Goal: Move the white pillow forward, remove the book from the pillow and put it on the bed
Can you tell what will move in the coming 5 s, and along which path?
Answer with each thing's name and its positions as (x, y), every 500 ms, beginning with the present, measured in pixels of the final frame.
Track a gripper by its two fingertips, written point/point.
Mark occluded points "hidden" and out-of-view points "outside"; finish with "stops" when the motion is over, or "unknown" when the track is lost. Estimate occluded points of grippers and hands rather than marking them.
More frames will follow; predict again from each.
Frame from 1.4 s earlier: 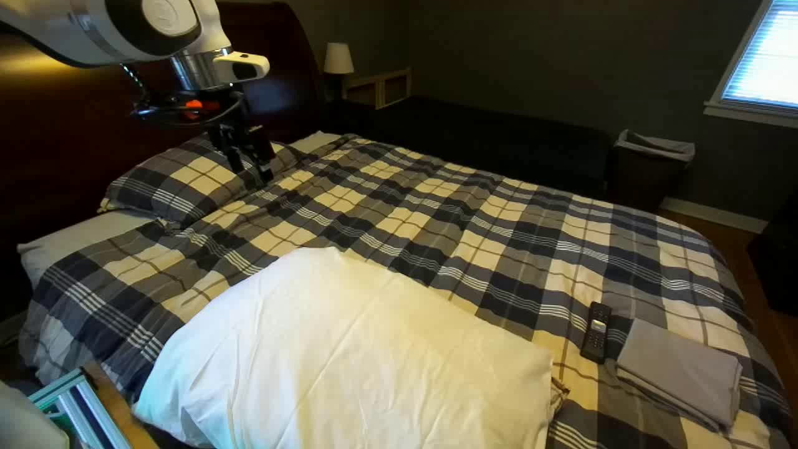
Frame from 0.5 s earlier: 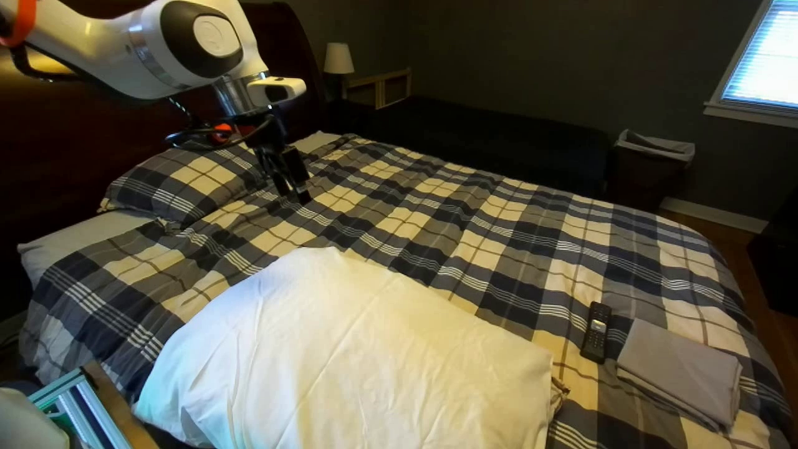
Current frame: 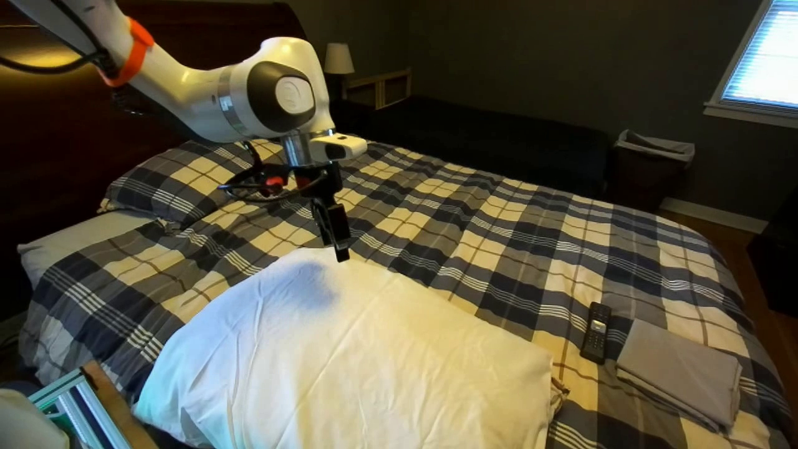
white pillow: (353, 368) (353, 370) (353, 372) (352, 373) (352, 371) (356, 367) (372, 357) (414, 338) (444, 297) (435, 254) (448, 234)
gripper: (345, 258)/(331, 244) (375, 306)/(367, 279) (362, 333)/(363, 300) (363, 336)/(364, 315) (366, 325)/(366, 323) (370, 315)/(370, 315) (392, 293)/(392, 293) (412, 261)/(412, 261) (423, 196)/(423, 196) (434, 161)/(434, 161) (445, 148)/(445, 148)

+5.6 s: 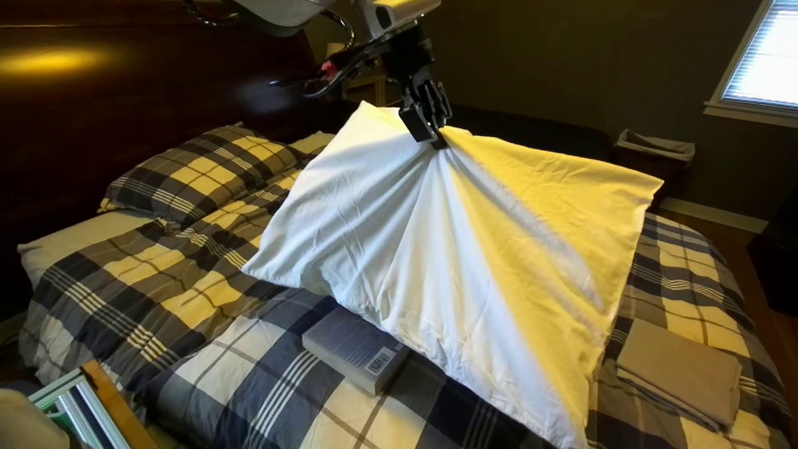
white pillow: (459, 247) (470, 256) (469, 240) (475, 237) (469, 228) (474, 250) (474, 257) (487, 245) (472, 243) (454, 283) (454, 283)
gripper: (445, 152)/(445, 152) (444, 167)/(444, 167) (465, 162)/(465, 162) (463, 167)/(463, 167) (464, 168)/(464, 168) (464, 182)/(464, 182) (468, 190)/(468, 190) (473, 179)/(473, 179) (471, 178)/(472, 176) (479, 180)/(485, 168) (464, 183)/(470, 167)

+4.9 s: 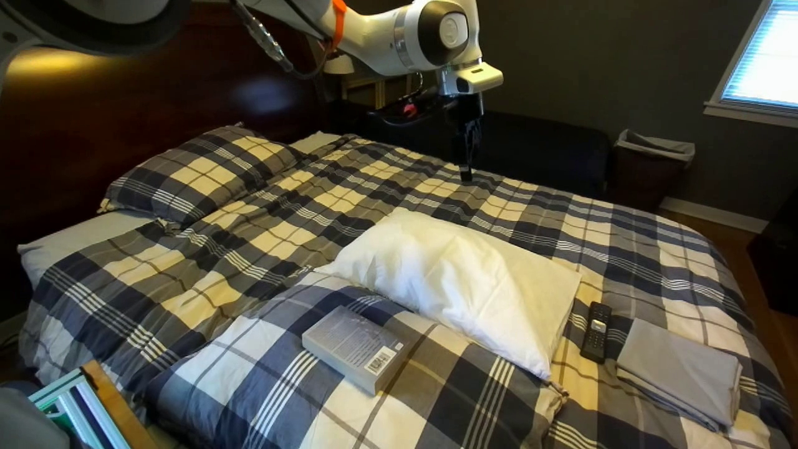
gripper: (470, 182)/(477, 165) (441, 196)/(443, 179) (418, 227)/(414, 207) (396, 263)/(387, 241) (390, 271)/(381, 248) (377, 285)/(371, 262) (360, 313)/(356, 290) (356, 335)/(354, 313) (362, 338)/(361, 316) (363, 345)/(361, 326) (363, 348)/(361, 336)

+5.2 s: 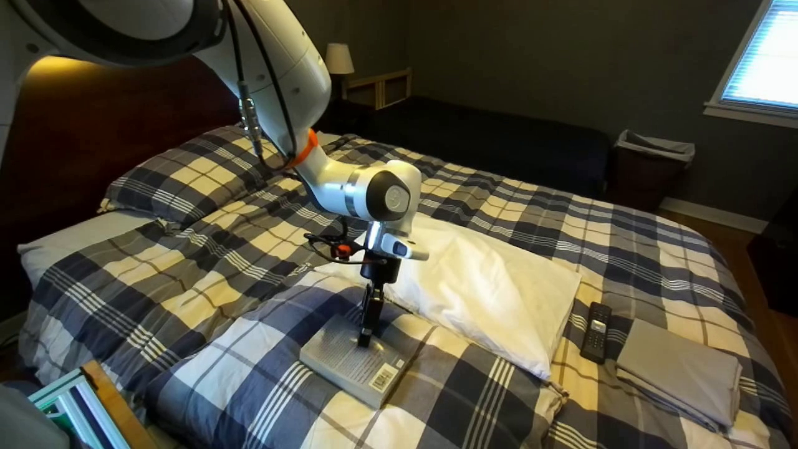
grey paperback book: (355, 359) (359, 363) (377, 350) (405, 342) (425, 341) (448, 351) (472, 362) (487, 369) hidden hidden hidden
gripper: (365, 346)/(364, 337) (369, 344)/(369, 338) (396, 328)/(397, 323) (423, 319)/(424, 313) (443, 315)/(444, 308) (482, 338)/(484, 328) (482, 337)/(484, 327) (522, 352)/(523, 342) (599, 403)/(596, 390) outside/(648, 448) outside

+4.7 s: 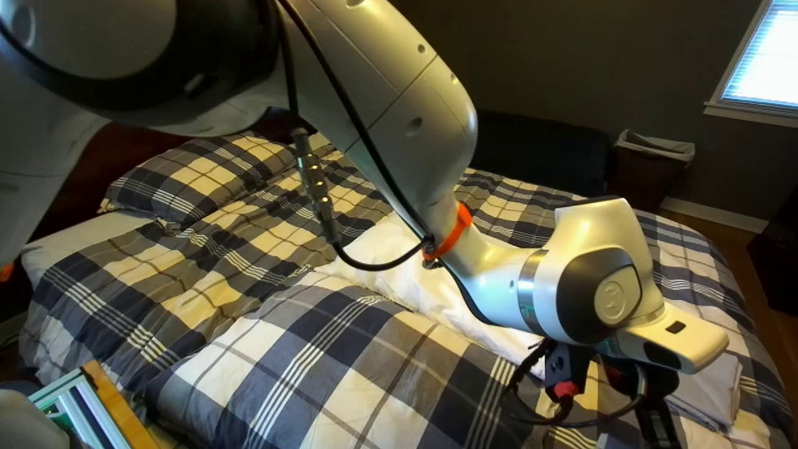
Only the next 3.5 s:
gripper: outside outside outside outside outside/(643, 405) (574, 403)/(560, 360) (528, 383)/(522, 342) (520, 379)/(517, 337)

